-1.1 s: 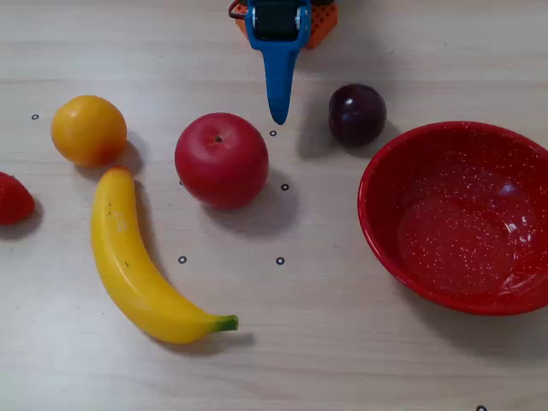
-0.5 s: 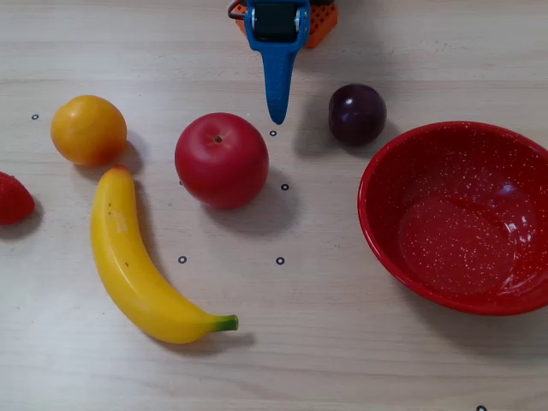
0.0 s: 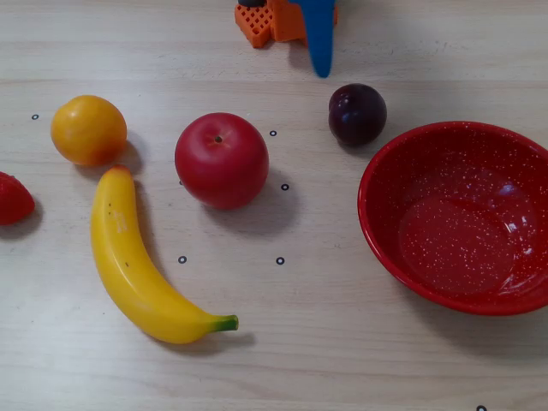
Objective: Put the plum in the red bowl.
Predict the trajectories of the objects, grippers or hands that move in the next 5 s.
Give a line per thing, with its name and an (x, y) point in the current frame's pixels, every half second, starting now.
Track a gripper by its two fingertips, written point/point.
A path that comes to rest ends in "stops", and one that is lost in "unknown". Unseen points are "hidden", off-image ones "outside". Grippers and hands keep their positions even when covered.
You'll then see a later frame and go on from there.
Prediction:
dark purple plum: (357, 115) (357, 115) (357, 115) (357, 115) (355, 117) (351, 119) (348, 122) (384, 96) (445, 52) (484, 141) (494, 191)
blue robot gripper: (323, 76)/(321, 73) (342, 92)/(341, 87) (343, 110)/(350, 82) (354, 141)/(365, 90) (355, 155)/(368, 97) (346, 159)/(360, 105) (336, 163)/(351, 113) (376, 139)/(380, 94) (450, 97)/(434, 57) (502, 190)/(468, 147) (507, 220)/(464, 170)

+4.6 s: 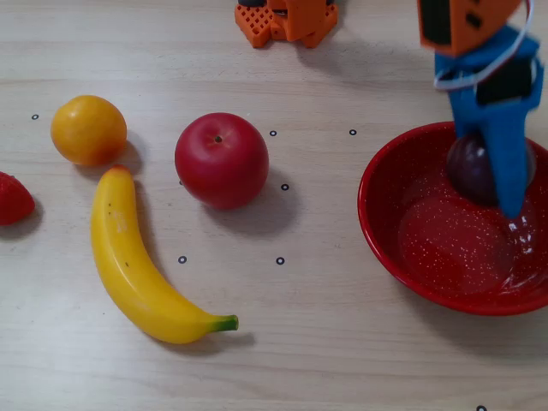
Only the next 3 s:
dark purple plum: (491, 166) (495, 198) (499, 229) (484, 226) (444, 210) (444, 253) (499, 256)
blue robot gripper: (511, 215)/(474, 171) (507, 221)/(462, 170) (502, 227)/(450, 169) (474, 178)/(438, 136) (393, 80)/(389, 72) (309, 65)/(308, 62) (279, 104)/(279, 100)

